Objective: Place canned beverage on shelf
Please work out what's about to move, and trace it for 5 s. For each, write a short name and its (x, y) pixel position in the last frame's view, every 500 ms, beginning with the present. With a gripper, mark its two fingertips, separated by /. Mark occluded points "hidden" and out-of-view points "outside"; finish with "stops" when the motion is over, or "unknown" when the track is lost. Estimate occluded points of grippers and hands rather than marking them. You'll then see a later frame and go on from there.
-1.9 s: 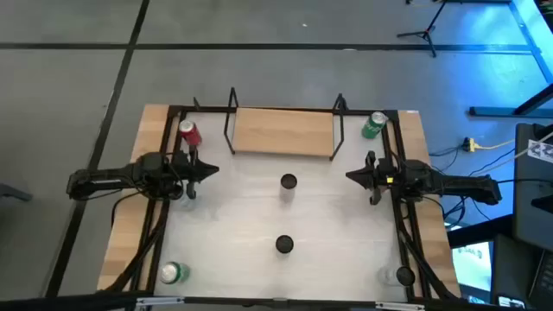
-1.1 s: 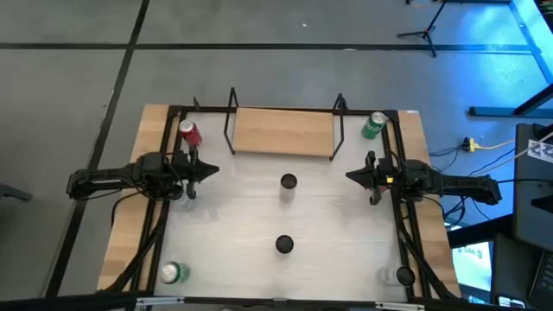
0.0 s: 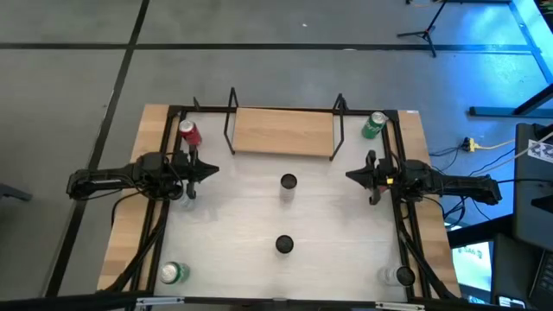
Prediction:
clear bottle with black cap: (288, 188) (288, 188) (288, 188) (288, 188) (288, 188) (288, 188) (288, 188) (288, 188) (288, 188) (289, 184) (299, 162)
robot's left gripper: (219, 169)/(219, 169) (216, 159)/(216, 160) (206, 145)/(207, 146) (215, 146)/(215, 147) stops
robot's right gripper: (346, 174)/(346, 174) (346, 173)/(346, 173) (348, 160)/(348, 160) (326, 154)/(326, 154) (296, 158)/(297, 154) (289, 181)/(290, 157) (285, 184)/(286, 164) (284, 189)/(284, 169) (284, 193)/(285, 173) (285, 188)/(286, 175) (296, 161)/(298, 146)

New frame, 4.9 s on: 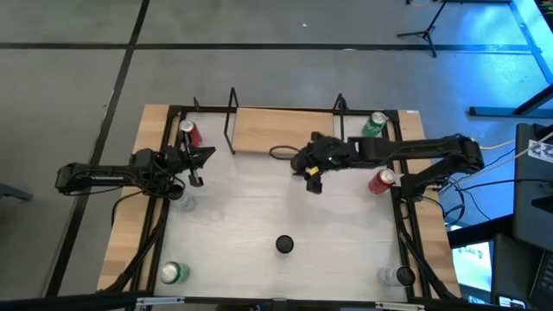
clear bottle with black cap: (296, 171) (310, 126) (320, 108) stops
robot's left gripper: (215, 149)/(216, 149) (215, 149)/(216, 149) (215, 149)/(216, 149) (215, 148)/(215, 149) (215, 148)/(215, 149) (215, 148)/(215, 149) (215, 148)/(215, 149) (215, 148)/(215, 149) (215, 149)/(215, 149) (217, 162)/(217, 163) (226, 177)/(226, 177)
robot's right gripper: (294, 170)/(296, 156) (306, 126)/(311, 113) (317, 102)/(323, 92) (317, 104)/(324, 94) (317, 103)/(324, 94) (317, 106)/(324, 97) (317, 106)/(326, 95) (314, 111)/(321, 97) (300, 165)/(298, 146) (295, 214)/(288, 193) (295, 231)/(292, 209)

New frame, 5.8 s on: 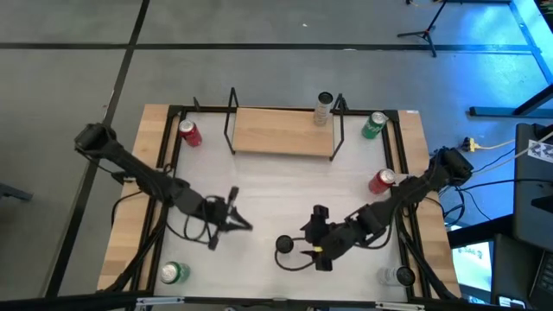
robot's left gripper: (253, 231)/(252, 232) (262, 271)/(261, 271) (275, 273)/(275, 274) (275, 267)/(275, 267) (273, 255)/(273, 256) (269, 256)/(269, 257) (271, 246)/(271, 247) (265, 249)/(265, 250) (255, 254)/(255, 255) stops
robot's right gripper: (301, 252)/(301, 231) (300, 252)/(303, 231) (290, 240)/(296, 220) (287, 224)/(296, 206) (279, 236)/(285, 217) (283, 247)/(288, 228) (284, 255)/(288, 235) (288, 261)/(291, 241) (279, 255)/(282, 232) (273, 259)/(276, 237) (274, 255)/(277, 234)

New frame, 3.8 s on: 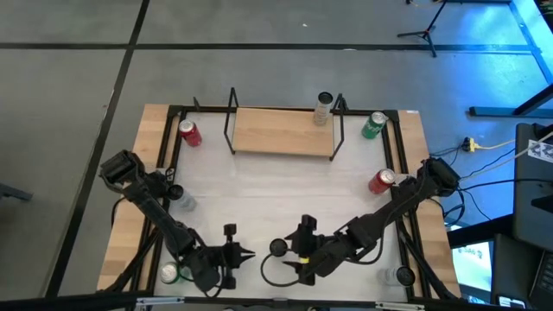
clear bottle with black cap: (278, 249) (278, 248) (278, 248) (280, 245) (286, 238) (291, 231) (303, 208) (296, 216) (290, 231) (289, 235) (289, 236)
robot's left gripper: (255, 254)/(255, 254) (255, 254)/(255, 255) (255, 254)/(255, 255) (255, 254)/(255, 255) (255, 254)/(255, 255) (255, 254)/(255, 255) (255, 255)/(255, 256) (254, 256)/(254, 257) (261, 248)/(261, 255) stops
robot's right gripper: (282, 261)/(284, 239) (273, 258)/(276, 236) (274, 259)/(276, 237) (274, 258)/(276, 237) (273, 254)/(276, 238) (281, 245)/(283, 229) (301, 210)/(306, 194) (293, 214)/(295, 198) (288, 239)/(287, 223) stops

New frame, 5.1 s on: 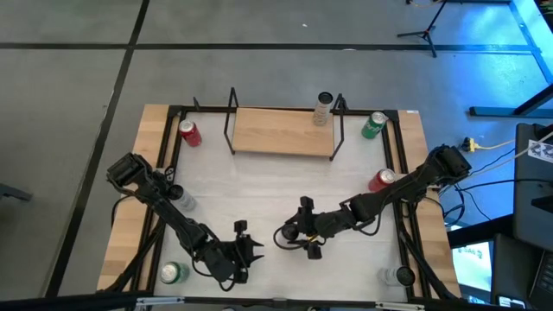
robot's left gripper: (264, 247)/(264, 255) (264, 247)/(265, 255) (267, 240)/(268, 248) (275, 233)/(276, 240) (281, 242)/(280, 249) (275, 246)/(275, 253) (256, 253)/(256, 261) stops
robot's right gripper: (288, 242)/(286, 224) (290, 245)/(287, 223) (309, 255)/(310, 234) (297, 249)/(303, 230) (295, 241)/(302, 222) (301, 244)/(307, 225) (294, 246)/(303, 226) (281, 235)/(292, 216) (278, 235)/(289, 217) (275, 238)/(285, 218) (272, 247)/(281, 223)

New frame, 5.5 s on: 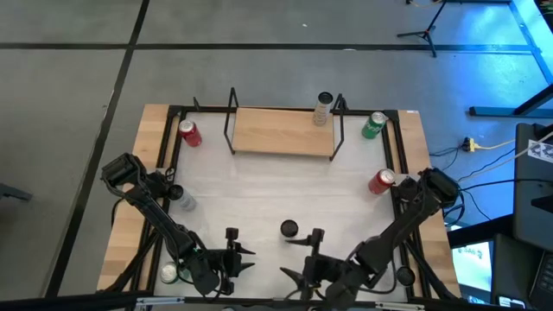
clear bottle with black cap: (289, 232) (289, 232) (289, 232) (289, 232) (294, 224) (313, 184) (316, 138) (318, 132) (320, 129) stops
robot's left gripper: (256, 255)/(255, 263) (256, 254)/(255, 263) (256, 254)/(255, 262) (257, 253)/(256, 261) (257, 253)/(256, 261) (260, 255)/(258, 263) (270, 248)/(267, 255) (275, 237)/(273, 245) stops
robot's right gripper: (281, 266)/(286, 241) (283, 238)/(294, 217) (283, 238)/(293, 218) (281, 235)/(290, 217) (288, 228)/(294, 213) (307, 178)/(316, 165) (312, 137)/(318, 123) (314, 129)/(320, 117) (318, 122)/(323, 111) (319, 124)/(324, 113) (317, 127)/(326, 110)

